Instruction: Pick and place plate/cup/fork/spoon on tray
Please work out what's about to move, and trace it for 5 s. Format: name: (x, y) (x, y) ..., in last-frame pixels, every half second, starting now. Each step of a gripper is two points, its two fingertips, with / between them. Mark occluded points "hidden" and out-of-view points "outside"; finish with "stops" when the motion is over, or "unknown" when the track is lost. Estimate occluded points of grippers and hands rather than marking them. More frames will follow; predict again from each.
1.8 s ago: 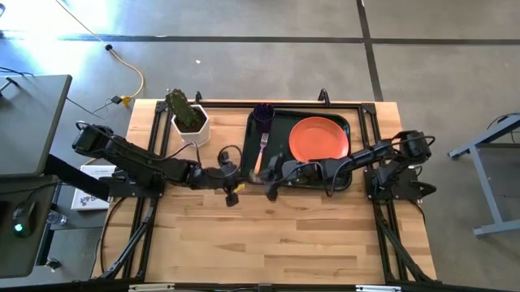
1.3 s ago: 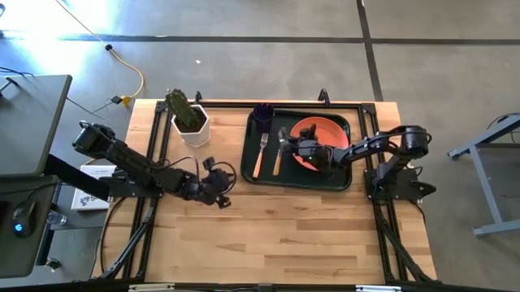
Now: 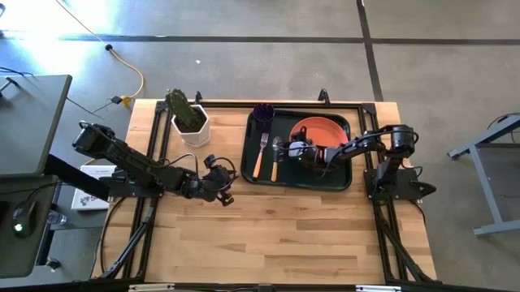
robot's left gripper: (237, 172)/(239, 176) (229, 170)/(231, 173) (230, 178)/(231, 182) (224, 159)/(224, 160) (227, 151)/(227, 152) (222, 151)/(222, 151) (220, 156)/(220, 156) (214, 155)/(214, 155) (207, 158)/(207, 158) (207, 171)/(207, 171) (204, 167)/(204, 167)
robot's right gripper: (277, 144)/(282, 142) (277, 155)/(281, 149) (303, 181)/(303, 179) (330, 161)/(330, 161) (324, 170)/(324, 170) (330, 166)/(330, 166) (332, 168)/(332, 168) (331, 168)/(331, 168) (330, 170)/(330, 170) (328, 166)/(328, 166) (335, 186)/(335, 186)

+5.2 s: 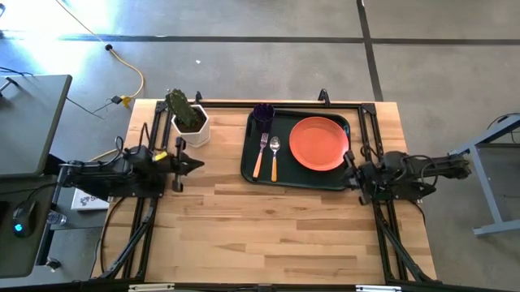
robot's right gripper: (333, 183)/(333, 183) (327, 175)/(327, 175) stops

